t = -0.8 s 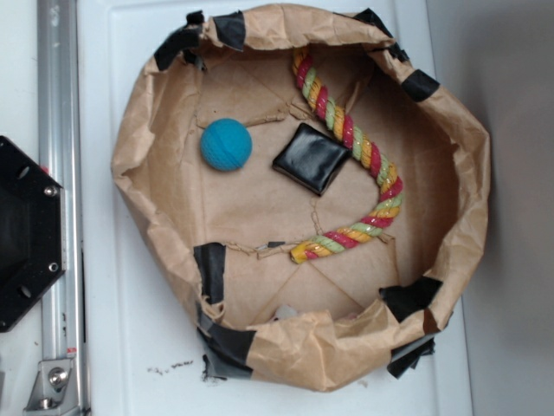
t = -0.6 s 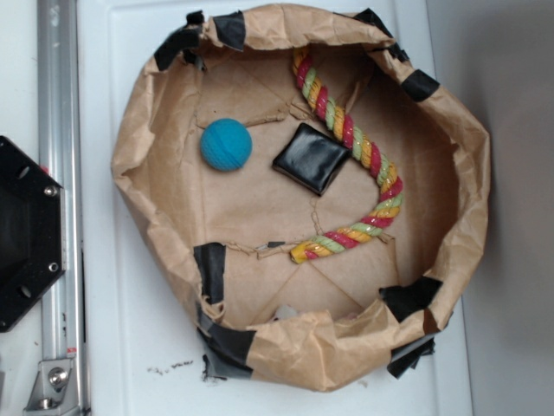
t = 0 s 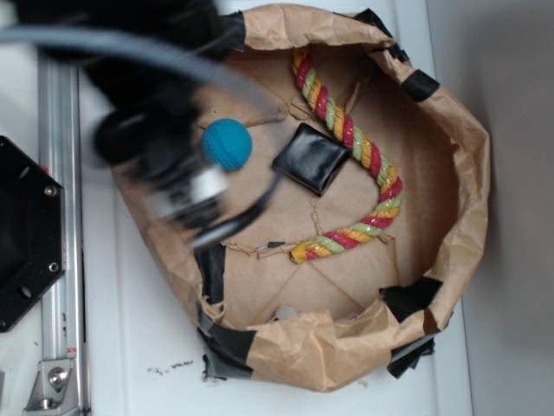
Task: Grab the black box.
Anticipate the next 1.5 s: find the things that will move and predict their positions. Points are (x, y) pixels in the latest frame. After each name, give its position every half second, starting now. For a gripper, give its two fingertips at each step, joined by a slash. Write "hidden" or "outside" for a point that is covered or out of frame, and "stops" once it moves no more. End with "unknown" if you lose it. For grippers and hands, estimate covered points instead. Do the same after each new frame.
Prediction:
robot's right gripper: (152, 83)/(200, 177) (259, 98)/(327, 139) (297, 137)/(354, 179) (314, 136)/(360, 181)

